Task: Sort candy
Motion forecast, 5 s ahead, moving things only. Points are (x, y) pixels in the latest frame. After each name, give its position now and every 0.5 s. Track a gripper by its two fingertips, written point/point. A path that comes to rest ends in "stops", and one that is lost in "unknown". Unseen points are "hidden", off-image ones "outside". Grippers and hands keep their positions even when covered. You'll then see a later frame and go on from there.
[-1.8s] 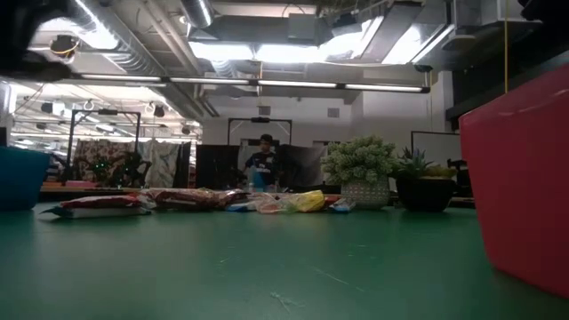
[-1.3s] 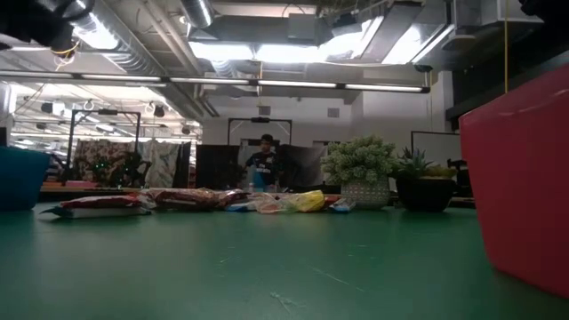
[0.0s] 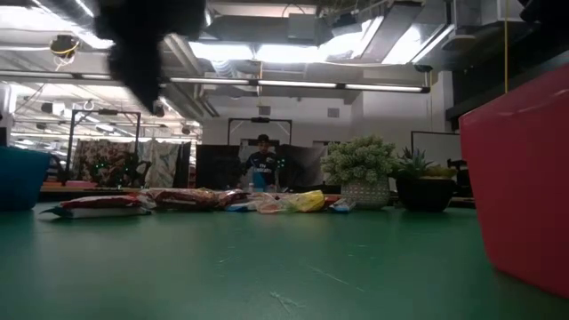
brown candy bag: (185, 199) (185, 199) (185, 199) (185, 199) (179, 183) (111, 129) (5, 95) hidden hidden hidden hidden
robot's left gripper: (158, 112)/(160, 98) (215, 124)/(220, 122) (187, 186)/(189, 191) (172, 203)/(173, 208) (186, 194)/(186, 194) (75, 120)/(70, 113) outside outside outside outside (71, 96)/(55, 98)
robot's right gripper: outside outside outside outside outside outside outside outside outside outside (419, 31)/(411, 36)

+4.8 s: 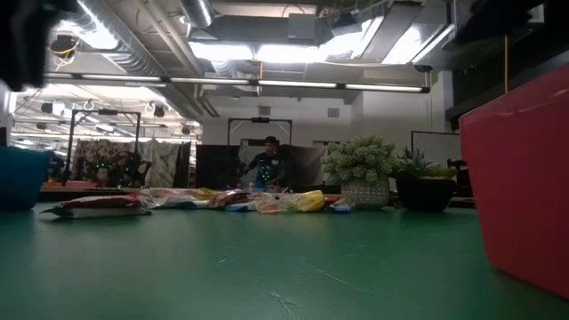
white and blue candy bar: (340, 205) (340, 205) (340, 205) (340, 205) (340, 205) (343, 204) (347, 203) (344, 190) hidden hidden hidden
robot's left gripper: (36, 89)/(17, 91) (102, 101)/(89, 103) (127, 106)/(120, 108) (141, 104)/(135, 107) (152, 103)/(147, 104) (152, 103)/(147, 104) (153, 103)/(148, 104) (153, 103)/(148, 104) (153, 103)/(148, 103) (152, 104)/(146, 103) (143, 100)/(135, 99)
robot's right gripper: (462, 9)/(453, 22) (385, 50)/(380, 51) (353, 102)/(348, 96) (357, 176)/(342, 162) (350, 198)/(337, 184) (363, 205)/(349, 199) (364, 206)/(352, 202) (353, 192)/(351, 191) (361, 145)/(356, 147) (479, 15)/(465, 29) outside

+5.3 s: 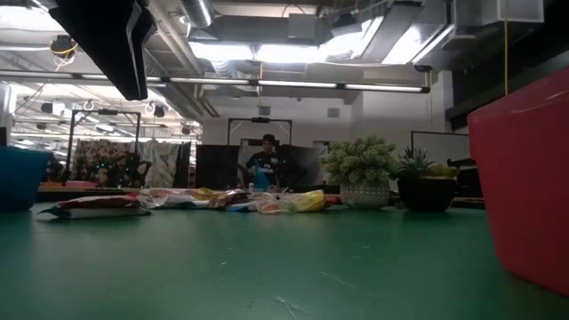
red Skittles bag: (100, 202) (100, 202) (100, 202) (100, 202) (101, 202) (105, 200) (118, 197) (130, 193) (144, 188) (123, 129) (75, 53)
white Hershey's bar: (97, 212) (97, 212) (97, 212) (97, 212) (97, 212) (98, 212) (110, 215) (123, 217) (133, 220) stops
robot's left gripper: (142, 99)/(134, 99) (148, 102)/(139, 100) (138, 155)/(129, 163) (128, 198)/(119, 212) (129, 203)/(123, 216) (128, 206)/(125, 214) (128, 208)/(127, 212) (152, 205)/(152, 206) (182, 190)/(182, 190) (197, 127)/(197, 127) outside

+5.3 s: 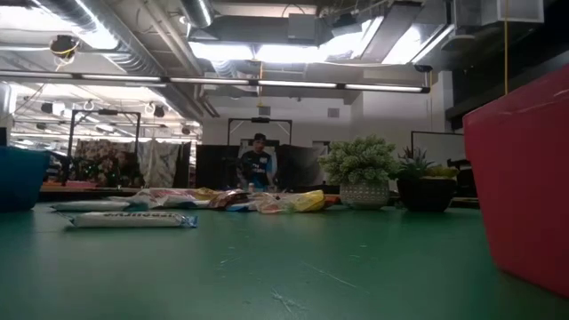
white Hershey's bar: (132, 220) (132, 220) (132, 220) (132, 220) (132, 220) (132, 220) (128, 220) (109, 204) (86, 183) (141, 76) hidden
robot's right gripper: outside outside outside (144, 35)/(163, 64) (129, 149)/(151, 158) (139, 201)/(157, 196) (148, 205)/(157, 202) (149, 205)/(156, 203) (118, 155)/(125, 161) (170, 24)/(167, 49) outside

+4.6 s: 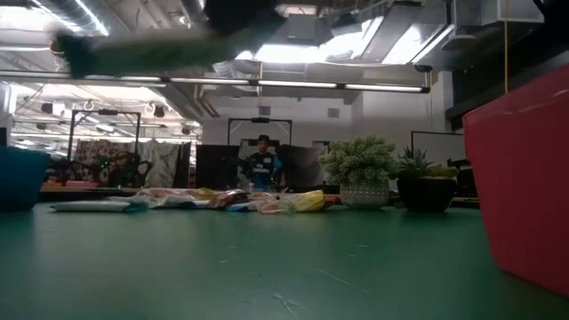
white and teal candy bar: (92, 206) (92, 206) (92, 206) (92, 206) (92, 206) (92, 206) (92, 206) (89, 206) (78, 206) (67, 206) (100, 180)
robot's left gripper: outside outside outside (127, 74)/(122, 66) (128, 107)/(118, 107) (114, 157)/(102, 160) (83, 197)/(69, 201) (93, 208)/(80, 212) (89, 210)/(83, 211) (66, 210)/(58, 210) (76, 194)/(67, 189)
robot's right gripper: outside/(199, 17) outside outside outside outside outside outside outside outside outside/(551, 57) outside/(546, 50)

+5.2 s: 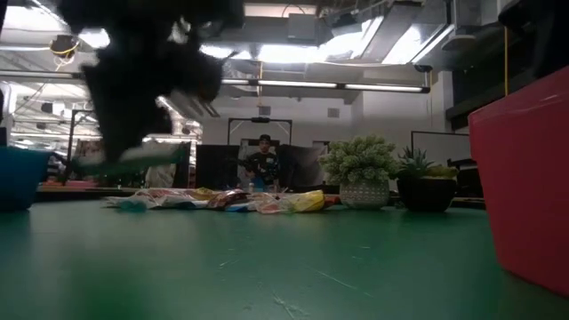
white and teal candy bar: (124, 163) (260, 32) hidden hidden hidden hidden hidden hidden hidden hidden hidden
robot's left gripper: (122, 167)/(115, 159) outside outside outside outside (456, 23)/outside (305, 81)/(317, 68) (245, 145)/(260, 146) (229, 183)/(244, 186) (223, 195)/(237, 198) (227, 196)/(233, 197)

